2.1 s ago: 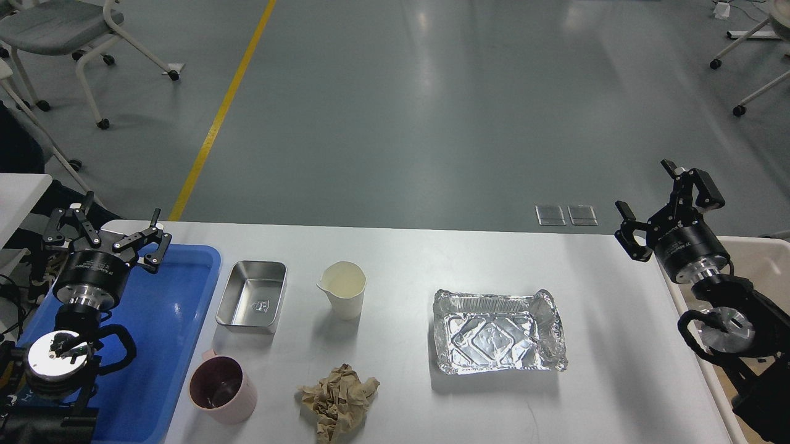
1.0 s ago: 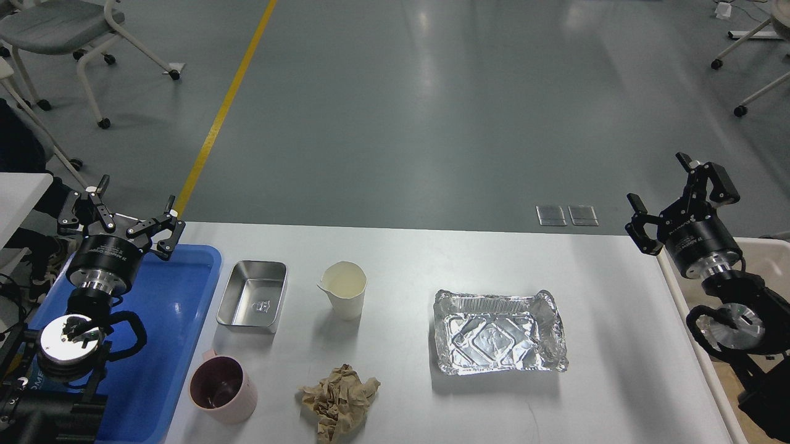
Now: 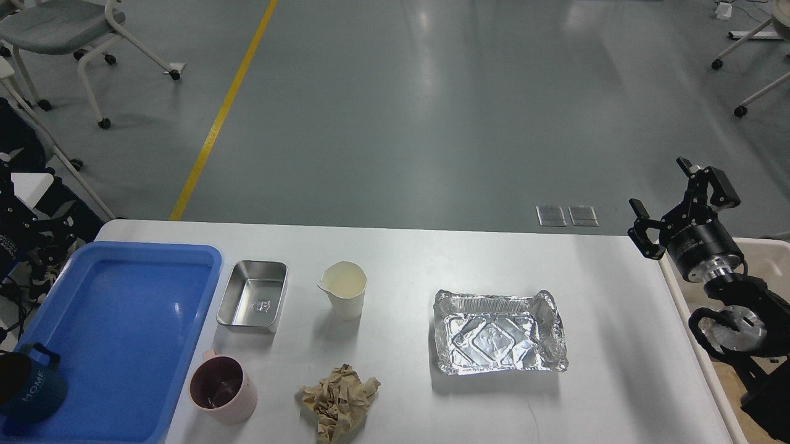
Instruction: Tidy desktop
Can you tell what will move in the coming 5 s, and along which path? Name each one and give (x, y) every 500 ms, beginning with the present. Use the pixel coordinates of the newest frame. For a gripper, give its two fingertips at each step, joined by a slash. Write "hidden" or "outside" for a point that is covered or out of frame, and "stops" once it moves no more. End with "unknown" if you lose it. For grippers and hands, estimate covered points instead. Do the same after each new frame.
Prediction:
pink HOME mug: (222, 387) (222, 387) (222, 387) (222, 387) (222, 387) (222, 387) (223, 387) (241, 385) (208, 361) (114, 318) (88, 358)
robot's left gripper: (28, 153)/(71, 201) (106, 208)/(107, 258) (99, 257)/(73, 299) (108, 277)/(80, 320) (154, 331)/(112, 356) (205, 355)/(168, 374) (217, 381)/(200, 389) (218, 392)/(218, 392) (178, 357)/(178, 357) (83, 309)/(83, 309) (55, 354)/(54, 354)
robot's right gripper: (677, 155)/(634, 192) (663, 158)/(625, 196) stops

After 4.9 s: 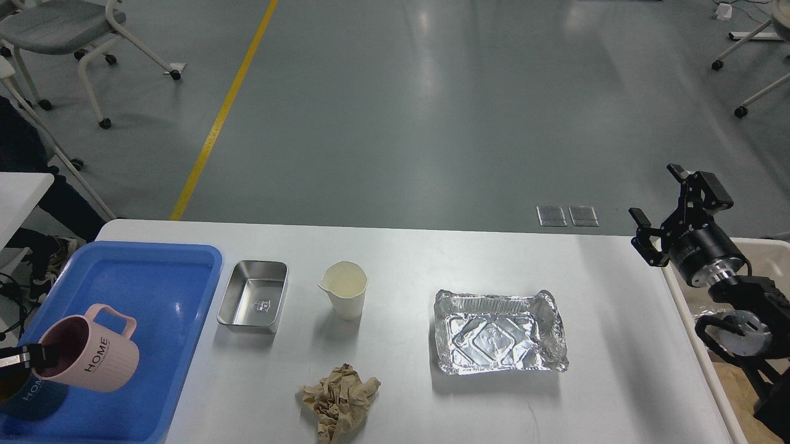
pink HOME mug: (88, 352) (89, 382) (105, 383) (122, 387) stops
robot's left gripper: (54, 348)/(54, 348) (57, 382)/(55, 383) (69, 384)/(67, 385) (105, 378)/(69, 391) (106, 366)/(59, 383) (128, 263)/(86, 276) (125, 240)/(83, 252) (112, 240)/(69, 254) (150, 262)/(110, 282) (173, 250)/(137, 271) (217, 270)/(178, 285)

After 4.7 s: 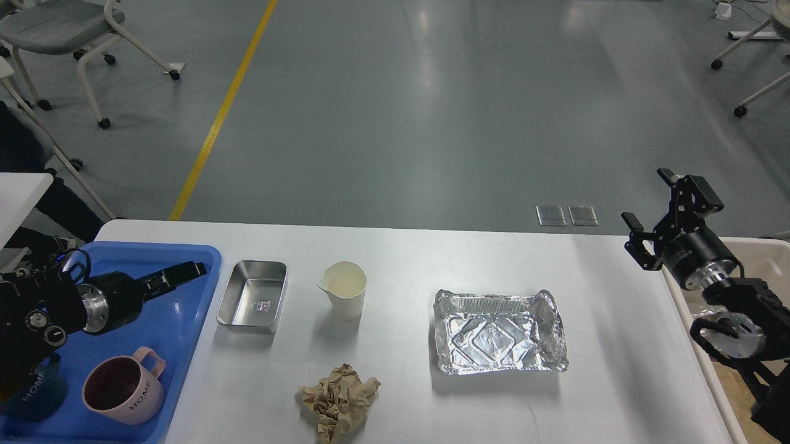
small rectangular steel tin: (252, 296) (252, 296) (252, 296) (258, 296) (264, 295) (253, 284) (218, 256) (176, 252) (137, 261) (128, 272) (145, 279)
robot's left gripper: (201, 264)/(164, 281) (231, 266)/(193, 280) (247, 284)/(214, 294) (245, 298)/(226, 302) (246, 306)/(238, 308) (248, 306)/(248, 306) (206, 275)/(206, 275) (77, 253)/(76, 253) (60, 271)/(59, 271) (102, 287)/(100, 288) (124, 293)/(122, 294)
robot's right gripper: (658, 165)/(625, 206) (659, 164)/(626, 205) (667, 162)/(634, 203) stops

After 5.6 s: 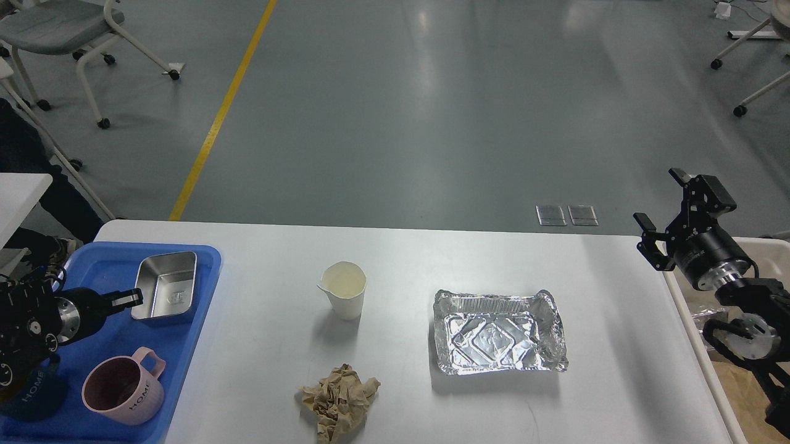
robot's left gripper: (144, 289)/(123, 295) (137, 189)/(115, 224) (125, 123)/(147, 169) (170, 142)/(201, 185) (163, 159)/(194, 201) (158, 158)/(189, 200) (164, 168)/(194, 209) (164, 156)/(205, 191) (128, 143)/(178, 173) (120, 161)/(177, 181) (139, 184)/(193, 204)
robot's right gripper: (670, 165)/(638, 206) (671, 164)/(638, 205) (665, 166)/(634, 207) (631, 161)/(626, 203) (614, 189)/(642, 211) (645, 278)/(687, 272) (739, 279)/outside (723, 297)/(775, 290) (688, 325)/(735, 322) (611, 329)/(651, 329) (564, 331)/(601, 328)

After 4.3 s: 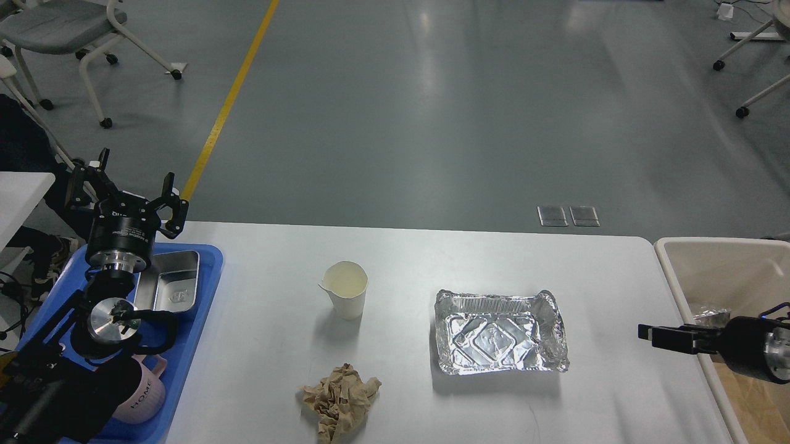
aluminium foil tray: (500, 332) (500, 332) (500, 332) (500, 332) (500, 332) (501, 332) (504, 329) (496, 313) (520, 295) (555, 281) (568, 270)
robot's left gripper: (112, 150)/(170, 172) (135, 181)/(189, 201) (159, 190)/(208, 213) (169, 201)/(215, 225) (171, 208)/(217, 232) (168, 212)/(214, 236) (166, 218)/(211, 242) (168, 222)/(214, 245) (173, 223)/(218, 246) (188, 225)/(231, 251) (190, 221)/(232, 247)
robot's right gripper: (634, 327)/(676, 326) (580, 328)/(618, 326) (550, 333)/(587, 329) (538, 335)/(575, 332) (532, 342)/(570, 339) (517, 340)/(545, 337) (532, 343)/(532, 343) (525, 325)/(525, 325) (545, 310)/(545, 310) (609, 293)/(609, 293) (586, 286)/(586, 286)

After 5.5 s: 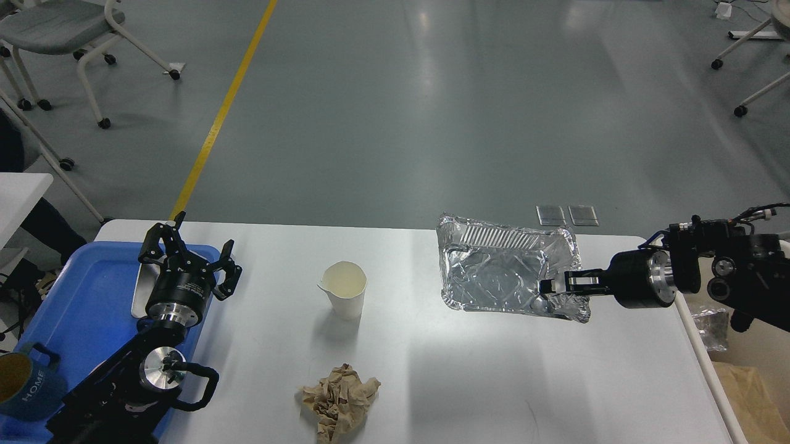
aluminium foil tray: (511, 268) (456, 257) (449, 259) (447, 261) (439, 263) (436, 262) (432, 257) stops
robot's left gripper: (187, 214)/(230, 240) (171, 210)/(216, 234) (215, 209)/(253, 240) (194, 217)/(224, 258) (103, 204)/(120, 253) (39, 226)/(35, 278) (18, 216)/outside (111, 215)/(85, 251) (218, 226)/(190, 253) (296, 247)/(266, 267) (332, 265)/(304, 279)
robot's right gripper: (535, 284)/(535, 284) (483, 270)/(483, 270) (480, 271)/(480, 271) (479, 274)/(479, 274) (471, 275)/(471, 275) (466, 272)/(466, 272) (461, 270)/(461, 270) stops

